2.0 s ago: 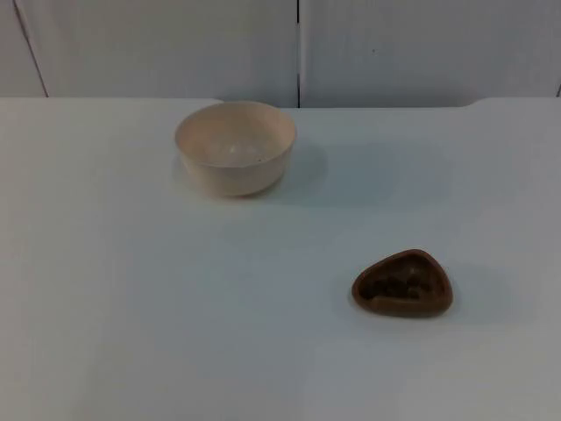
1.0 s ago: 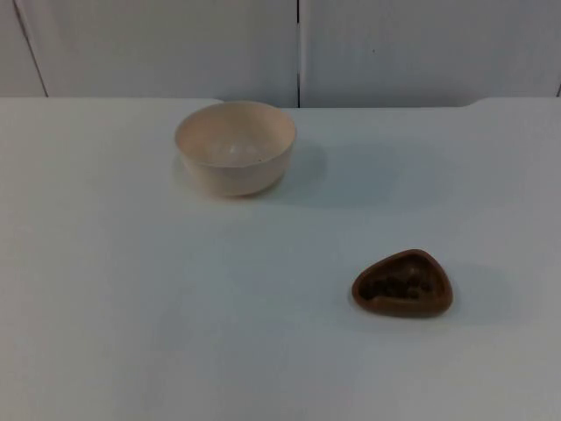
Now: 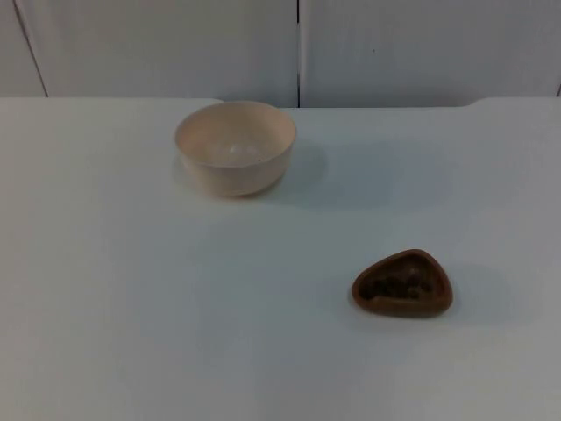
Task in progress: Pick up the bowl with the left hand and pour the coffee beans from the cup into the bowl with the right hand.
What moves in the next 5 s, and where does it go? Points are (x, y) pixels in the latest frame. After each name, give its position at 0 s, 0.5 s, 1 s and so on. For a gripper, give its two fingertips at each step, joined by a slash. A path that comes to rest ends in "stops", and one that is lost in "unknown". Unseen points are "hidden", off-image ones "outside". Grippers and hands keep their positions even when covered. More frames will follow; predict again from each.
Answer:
robot's left gripper: outside outside outside outside (27, 60)/(107, 39) (84, 69)/(158, 49) (109, 119)/(178, 94) (128, 136)/(192, 106) (143, 159)/(203, 127) (154, 165)/(212, 132) (154, 163)/(208, 133)

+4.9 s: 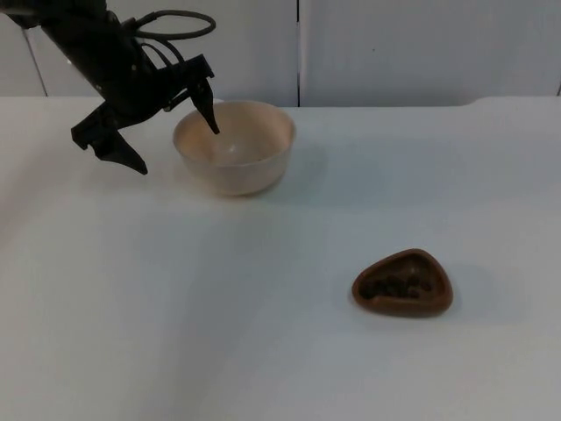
beige bowl: (236, 148) (236, 148) (232, 147) (225, 120) (217, 114) (233, 107) (236, 132) (226, 180) (242, 218) (259, 256) (268, 284)
robot's left gripper: (154, 163)/(209, 133) (158, 167)/(204, 142) (179, 157)/(184, 154) (180, 141)/(180, 140) (158, 123)/(158, 122) (171, 111)/(172, 111) (171, 110)/(172, 110) (151, 190)/(152, 190) (193, 279)/(194, 279) (196, 277)/(197, 277) (193, 256)/(194, 256)

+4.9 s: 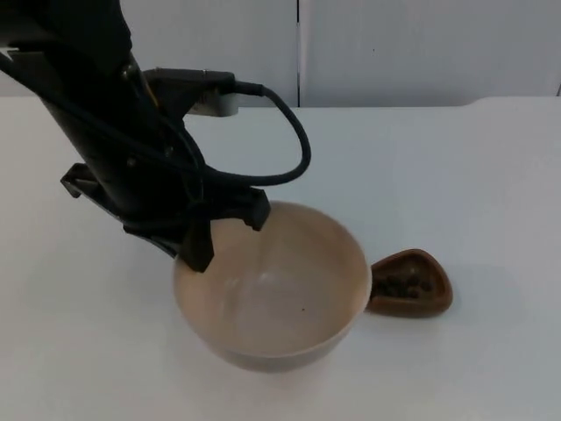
beige bowl: (272, 286) (254, 277) (246, 274) (246, 274) (246, 274) (246, 274) (245, 275) (244, 276) (241, 275) (243, 269) (245, 267)
robot's left gripper: (202, 263)/(203, 263) (179, 251)/(179, 251) (177, 250)/(178, 250) (178, 250)/(179, 250) (178, 250)/(179, 250) (178, 250)/(179, 250) (177, 252)/(178, 252) (176, 252)/(177, 253) (172, 251)/(173, 251) stops
robot's right gripper: outside outside outside outside outside outside (498, 107)/outside (473, 132)/(559, 113) (447, 179)/(528, 161) (408, 225)/(479, 206) (416, 267)/(485, 250)

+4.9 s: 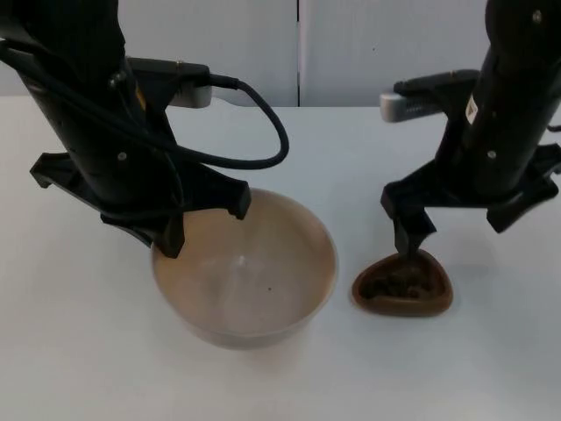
brown triangular cup: (403, 284) (403, 284) (403, 284) (403, 284) (403, 284) (403, 284) (403, 284) (407, 277) (412, 268) (416, 260) (442, 231)
coffee beans: (396, 287) (396, 287) (396, 287) (396, 287) (396, 287) (396, 287) (396, 287) (399, 281) (402, 274) (405, 266) (427, 237)
robot's right gripper: (413, 254)/(482, 237) (425, 261)/(495, 248) (419, 252)/(487, 241) (421, 268)/(477, 259) (419, 273)/(474, 264) (419, 273)/(474, 264) (423, 285)/(473, 276) (429, 285)/(457, 280) (436, 284)/(449, 282) (442, 270)/(454, 269) (468, 190)/(480, 189)

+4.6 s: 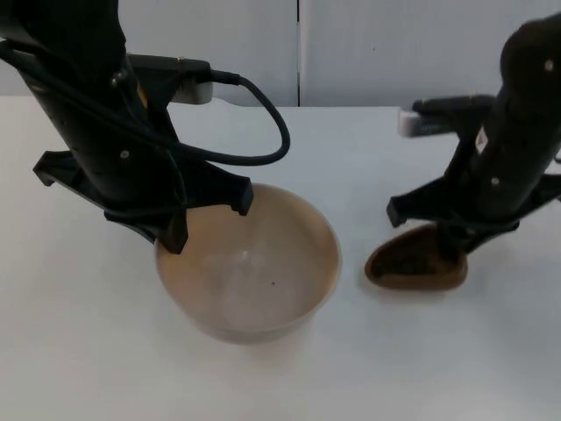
beige bowl: (248, 263) (249, 263) (250, 264) (251, 264) (287, 278) (316, 290) stops
brown triangular cup: (417, 258) (448, 224) (478, 189) (508, 155) (494, 135) (479, 120) (463, 125) (453, 103) (450, 92) (423, 105) (411, 110)
coffee beans: (406, 265) (432, 230) (458, 196) (485, 161) (467, 144) (449, 134) (435, 143) (427, 119) (423, 110) (399, 129) (389, 144)
robot's left gripper: (177, 244)/(178, 244) (178, 244)/(179, 244) (178, 244)/(179, 244) (179, 245)/(180, 246) (208, 252)/(209, 252) (241, 270)/(242, 271) stops
robot's right gripper: (445, 255)/(456, 253) (481, 178)/(494, 177) outside (538, 149)/(551, 149) (510, 90)/(524, 89) (502, 113)/(516, 109) (489, 103)/(504, 95) (471, 59)/(486, 48) (466, 53)/(480, 40) (432, 63)/(444, 50) (409, 68)/(417, 52)

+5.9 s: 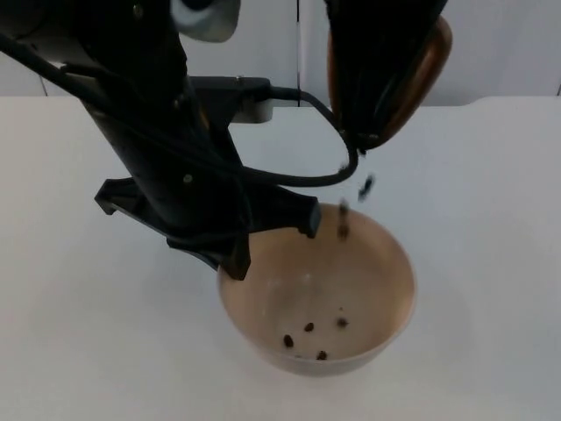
beige bowl: (316, 289) (314, 289) (314, 289) (315, 289) (315, 290) (315, 290) (311, 291) (308, 292) (292, 288) (257, 278) (223, 268)
brown triangular cup: (388, 75) (379, 102) (391, 105) (402, 108) (412, 103) (416, 90) (419, 102) (421, 115) (417, 128) (404, 143) (391, 158)
coffee beans: (359, 180) (305, 336) (306, 337) (307, 339) (311, 336) (309, 337) (305, 337) (301, 338) (286, 333) (255, 320) (224, 307)
robot's left gripper: (241, 270)/(242, 270) (240, 270)/(241, 270) (240, 270)/(241, 270) (240, 270)/(241, 270) (240, 270)/(241, 270) (240, 270)/(241, 271) (239, 271)/(240, 271) (239, 271)/(240, 271) (207, 254)/(208, 254) (157, 230)/(158, 230) (158, 259)/(158, 259)
robot's right gripper: (374, 34)/(378, 15) (357, 64)/(359, 46) (370, 52)/(373, 34) (394, 68)/(399, 51) (408, 58)/(415, 41) (414, 43)/(422, 26) (452, 83)/(462, 70) (431, 108)/(442, 100) (446, 83)/(457, 79) (461, 78)/(473, 76) (417, 157)/(426, 156)

